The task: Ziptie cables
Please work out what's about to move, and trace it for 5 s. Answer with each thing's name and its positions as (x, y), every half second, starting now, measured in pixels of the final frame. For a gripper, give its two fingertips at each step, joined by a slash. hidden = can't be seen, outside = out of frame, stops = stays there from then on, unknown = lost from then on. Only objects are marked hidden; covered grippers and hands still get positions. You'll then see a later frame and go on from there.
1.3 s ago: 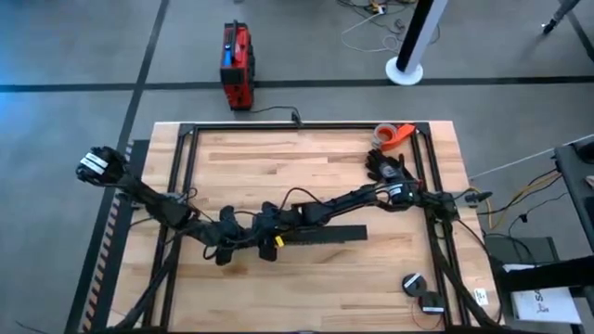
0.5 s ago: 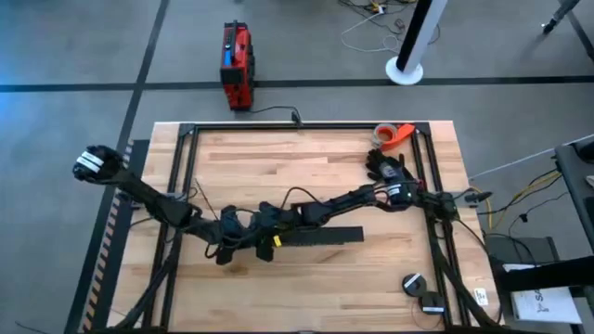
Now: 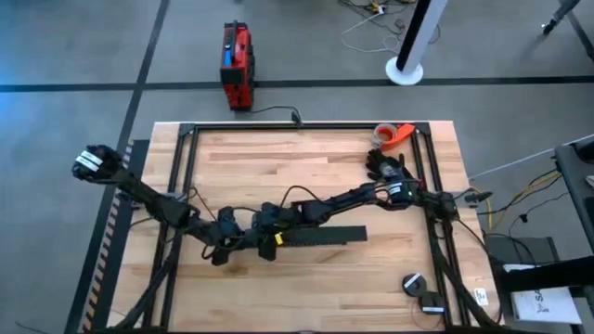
black zip tie: (219, 224) (222, 222) (224, 221) (226, 220) (227, 219) (228, 218) stops

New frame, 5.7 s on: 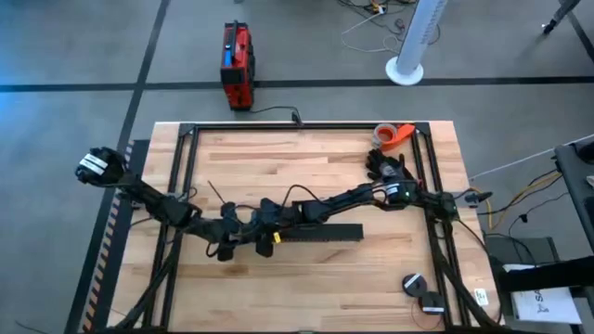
left gripper: (253, 236)/(253, 238) (253, 236)/(253, 238) (253, 236)/(253, 238) (251, 234)/(250, 238) (243, 224)/(240, 238) (250, 216)/(245, 231) (266, 204)/(264, 222) (247, 161)/(249, 176) (224, 169)/(225, 183) (234, 176)/(235, 189) (235, 175)/(237, 189)
right gripper: (244, 232)/(244, 236) (244, 232)/(244, 236) (244, 232)/(244, 236) (241, 224)/(241, 234) (286, 207)/(284, 228) (327, 212)/(329, 232) (366, 175)/(362, 192) (381, 170)/(380, 186) (378, 186)/(380, 199) (368, 199)/(369, 212) (368, 193)/(369, 207)

